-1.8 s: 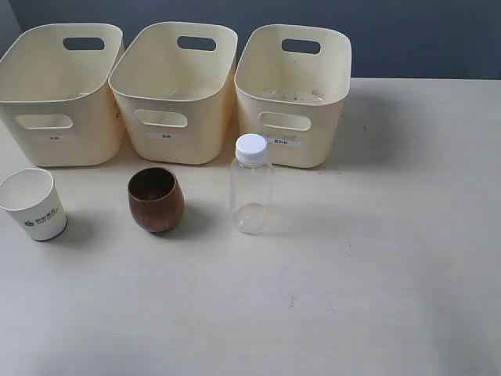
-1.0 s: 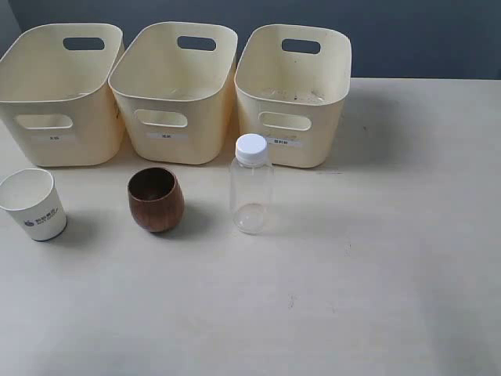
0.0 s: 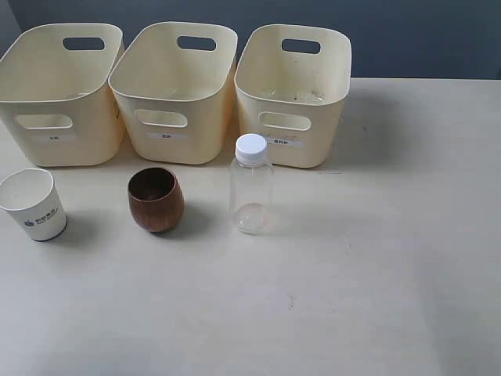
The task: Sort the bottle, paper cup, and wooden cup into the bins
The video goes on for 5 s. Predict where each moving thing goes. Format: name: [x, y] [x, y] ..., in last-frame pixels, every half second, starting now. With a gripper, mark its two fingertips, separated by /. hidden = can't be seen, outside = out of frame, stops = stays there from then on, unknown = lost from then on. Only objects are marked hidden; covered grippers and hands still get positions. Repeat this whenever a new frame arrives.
robot's right gripper: outside outside outside [490, 52]/[490, 52] [363, 95]/[363, 95] [339, 128]/[346, 124] [289, 140]/[340, 113] [236, 166]/[276, 129] [216, 161]/[254, 126] [217, 155]/[256, 122] [224, 137]/[266, 102]

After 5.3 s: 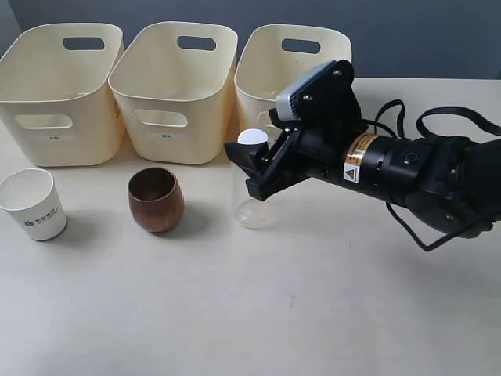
clear plastic bottle with white cap: [252, 179] [252, 179] [257, 134] [262, 78] [275, 36] [306, 51] [298, 73] [299, 100] [299, 106] stops
robot's right gripper: [230, 150]/[270, 117] [234, 153]/[274, 123] [238, 144]/[262, 127] [242, 84]/[271, 67] outside [297, 1]/outside [284, 30]/[311, 24] [283, 63]/[308, 55] [280, 70]/[311, 62] [282, 30]/[316, 20] [201, 59]/[225, 21]

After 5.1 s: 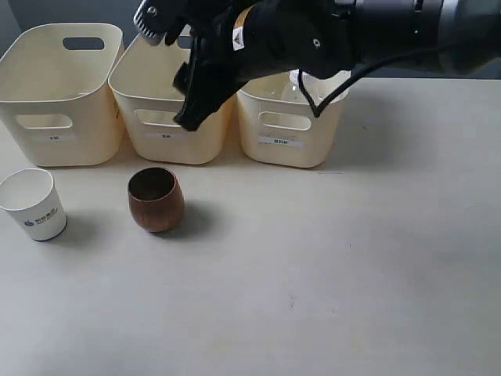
brown wooden cup: [156, 200] [156, 200] [156, 200] [154, 198] [127, 147] [70, 55] [56, 43] [73, 64] [58, 94] hidden hidden
robot's right gripper: [184, 86]/[206, 46] [149, 175]/[163, 137] [133, 213]/[145, 181] [138, 212]/[142, 204] [125, 177]/[127, 171] [45, 35]/[48, 28] [59, 65]/[62, 60] [62, 77]/[65, 72] [60, 79]/[67, 69] [53, 76]/[62, 58] [49, 170]/[48, 147]

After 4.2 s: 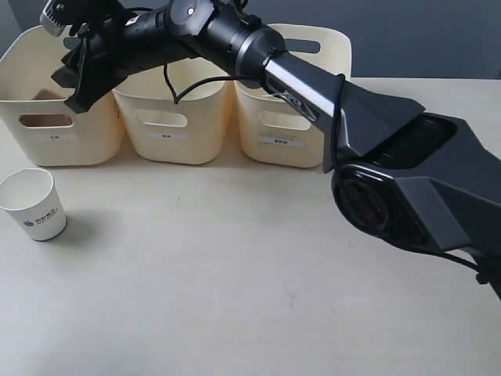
brown wooden cup: [47, 115] hidden hidden hidden hidden [84, 103] stops
white paper cup: [34, 204] [34, 204] [34, 204] [34, 204] [40, 179] [73, 57] [142, 33] [180, 60] [184, 83] [178, 99] [174, 103]
robot's right gripper: [58, 81]/[69, 64] [50, 98]/[55, 77] [43, 205]/[36, 172] [38, 227]/[27, 193] [36, 214]/[35, 211] [14, 67]/[14, 66] [157, 35]/[157, 34] [167, 67]/[167, 67] [176, 86]/[177, 85] [175, 92]/[186, 78] [172, 34]/[173, 34]

